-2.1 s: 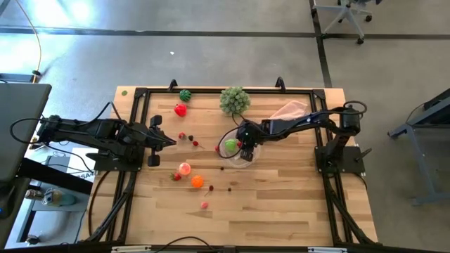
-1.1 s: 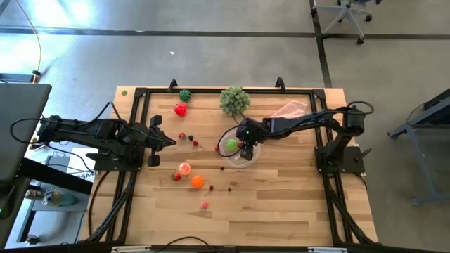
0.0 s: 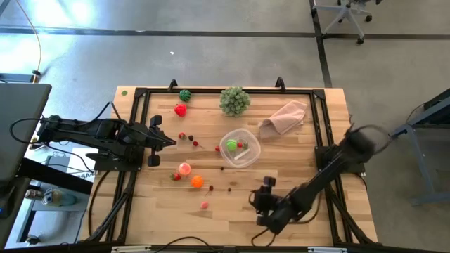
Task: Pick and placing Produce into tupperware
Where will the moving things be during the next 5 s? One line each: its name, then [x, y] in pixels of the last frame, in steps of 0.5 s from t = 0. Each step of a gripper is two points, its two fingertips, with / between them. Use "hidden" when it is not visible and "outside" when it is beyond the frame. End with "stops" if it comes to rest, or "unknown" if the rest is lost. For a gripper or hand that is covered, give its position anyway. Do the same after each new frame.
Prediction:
robot's right gripper: [249, 200]/[250, 192] [233, 199]/[235, 191] [234, 196]/[236, 189] [228, 191]/[230, 185] [227, 192]/[228, 186] [228, 191]/[229, 188] [229, 191]/[230, 189] [229, 194]/[230, 189] [232, 195]/[233, 188] [233, 195]/[235, 189] [235, 196]/[237, 190]

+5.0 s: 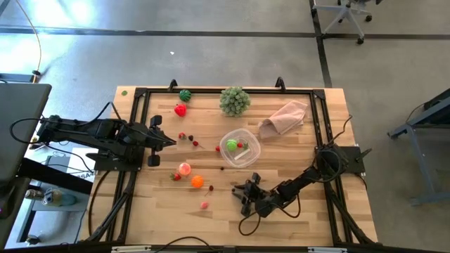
robot's right gripper: [235, 196]/[237, 190] [236, 196]/[237, 191] [235, 195]/[236, 191] [234, 195]/[235, 192] [234, 193]/[234, 191] [233, 192]/[233, 190] [231, 190]/[231, 189] [231, 192]/[231, 191] [230, 195]/[231, 190] [229, 190]/[230, 185] [227, 191]/[228, 185]

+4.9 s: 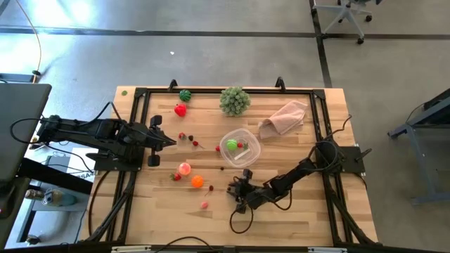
dark purple berry: [229, 189] [229, 189] [229, 189] [229, 189] [229, 189] [231, 181] [236, 157] hidden hidden hidden hidden
robot's right gripper: [227, 191]/[228, 185] [228, 192]/[229, 187] [229, 192]/[230, 188] [230, 193]/[231, 189] [230, 192]/[231, 190] [228, 189]/[229, 187] [235, 157]/[235, 155] [240, 150]/[240, 148] stops

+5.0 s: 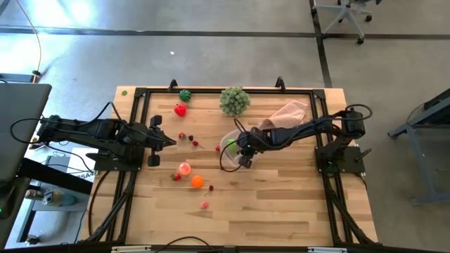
dark purple berry: hidden hidden [238, 149] [237, 147] [235, 143] [234, 141] [233, 138] stops
dark purple berry: [222, 169] [222, 169] [222, 169] [222, 169] [222, 169] [222, 169] [223, 167] [223, 166] [223, 167] [220, 171] [226, 151]
clear plastic tupperware: [240, 148] [240, 148] [240, 148] [239, 145] [237, 142] [235, 140] [234, 137] stops
light green round fruit: [231, 145] [231, 145] [231, 144] [230, 143] [228, 139] [227, 137] [226, 134] stops
small red fruit with green leaves: hidden hidden [241, 145] [241, 142] [239, 138] [237, 136] stops
robot's right gripper: [239, 152]/[241, 148] [227, 158]/[228, 154] [228, 184]/[229, 180] [223, 174]/[225, 170] [223, 173]/[225, 169] [222, 171]/[224, 167] [221, 168]/[223, 163] [221, 168]/[224, 163] [222, 167]/[223, 165] [218, 174]/[219, 171] [221, 156]/[222, 153]

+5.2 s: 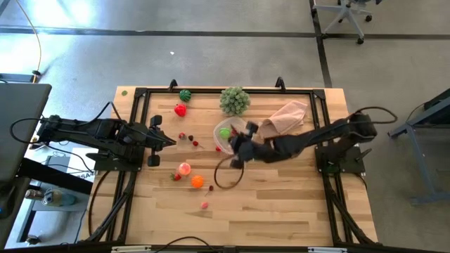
dark purple berry: [230, 140] hidden hidden hidden hidden hidden [229, 153] stops
robot's right gripper: [228, 142]/[229, 139] [229, 140]/[230, 137] [228, 146]/[229, 143] [227, 147]/[229, 142] [227, 153]/[228, 148] [227, 147]/[229, 142] [240, 169]/[241, 162] [246, 200]/[248, 194] [220, 198]/[220, 192] [214, 194]/[214, 188] [216, 190]/[216, 184]

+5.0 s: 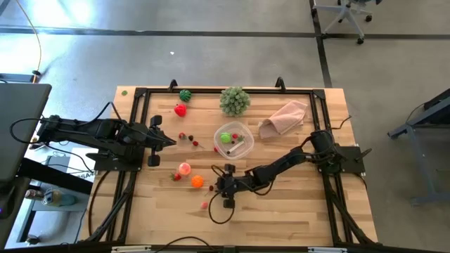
robot's right gripper: [216, 190]/[216, 184] [215, 190]/[215, 184] [212, 190]/[212, 182] [211, 189]/[211, 181] [210, 191]/[209, 183] [206, 191]/[206, 183] [208, 191]/[208, 183] [210, 190]/[211, 182] [212, 190]/[212, 182] stops

